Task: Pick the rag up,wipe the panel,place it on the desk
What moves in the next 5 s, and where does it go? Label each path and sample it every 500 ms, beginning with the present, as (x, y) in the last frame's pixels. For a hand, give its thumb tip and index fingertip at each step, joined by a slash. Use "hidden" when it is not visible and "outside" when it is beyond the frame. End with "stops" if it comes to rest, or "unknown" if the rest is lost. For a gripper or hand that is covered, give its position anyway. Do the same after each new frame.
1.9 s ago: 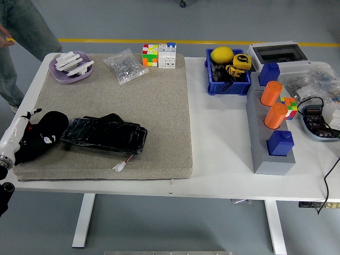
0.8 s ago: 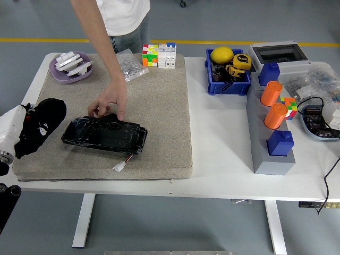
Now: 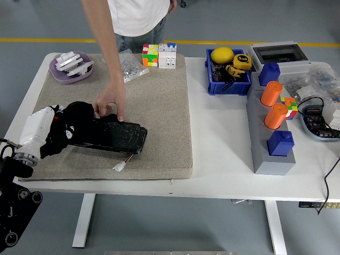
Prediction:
black cloth rag: (67, 128) (99, 133) (117, 141) (126, 145) (121, 144) (89, 135) (61, 131) (52, 133) (61, 131) (90, 135) (123, 148)
white and black robot hand: (66, 113)/(63, 107) (99, 117)/(96, 112) (118, 124)/(116, 119) (130, 129)/(128, 124) (123, 127)/(121, 121) (88, 120)/(85, 115) (59, 116)/(56, 111) (48, 117)/(45, 113) (58, 115)/(55, 110) (90, 119)/(87, 114) (126, 132)/(125, 127)

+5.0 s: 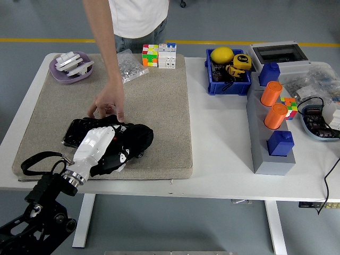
black cloth rag: (123, 148) (124, 149) (115, 145) (95, 138) (74, 133) (65, 131) (72, 131) (100, 135) (121, 144) (126, 146) (106, 138)
white and black robot hand: (126, 132)/(125, 127) (127, 133)/(126, 127) (116, 128)/(114, 123) (95, 122)/(92, 117) (72, 118)/(68, 113) (64, 116)/(60, 110) (71, 115)/(67, 110) (101, 119)/(98, 114) (124, 128)/(122, 123) (129, 130)/(127, 124) (108, 122)/(105, 117)

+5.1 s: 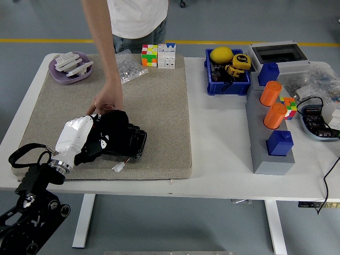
black cloth rag: (101, 137) (80, 132) (59, 130) (44, 132) (40, 137) (38, 138) stops
white and black robot hand: (103, 121)/(100, 115) (80, 117)/(76, 112) (58, 115)/(54, 110) (43, 117)/(39, 112) (37, 123)/(34, 117) (34, 120)/(39, 112) (30, 110)/(38, 101) (34, 113)/(35, 96) (39, 105)/(33, 95) (37, 106)/(30, 95) (32, 108)/(27, 98)
human hand on the left: (120, 121)/(101, 117) (119, 120)/(101, 117) (120, 120)/(101, 117) (121, 120)/(102, 116) (121, 120)/(102, 116) (111, 41)/(105, 53) outside outside outside outside outside
human hand on the right: outside outside outside outside outside (169, 10)/(172, 14) (127, 31)/(131, 35) outside outside outside outside

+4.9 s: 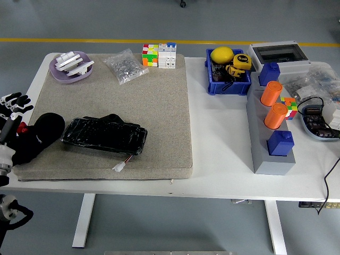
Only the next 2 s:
white and black robot hand: (32, 107)/(27, 97) (30, 111)/(25, 101) (22, 122)/(18, 111) (26, 116)/(22, 106) (30, 105)/(26, 95)

